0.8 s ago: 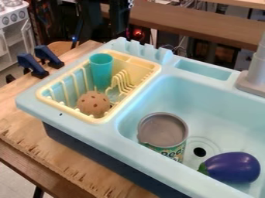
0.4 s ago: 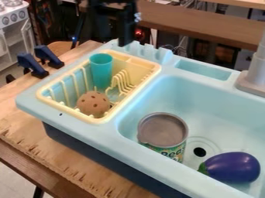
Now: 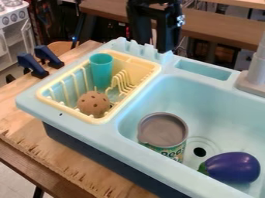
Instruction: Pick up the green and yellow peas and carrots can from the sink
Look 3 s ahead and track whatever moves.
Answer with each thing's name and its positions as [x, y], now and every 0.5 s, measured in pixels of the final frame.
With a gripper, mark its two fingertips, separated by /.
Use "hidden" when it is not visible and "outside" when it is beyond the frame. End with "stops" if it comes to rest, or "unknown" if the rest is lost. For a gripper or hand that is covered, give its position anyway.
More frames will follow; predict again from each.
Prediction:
green and yellow peas and carrots can: [162, 143] [162, 143] [162, 143] [162, 143] [165, 142] [175, 132] [185, 122]
black robot gripper: [143, 43]/[165, 52] [161, 75]/[185, 85] [172, 104]/[197, 116] [161, 121]/[189, 132] [165, 129]/[191, 138] [175, 119]/[198, 129] [185, 110]/[205, 120]

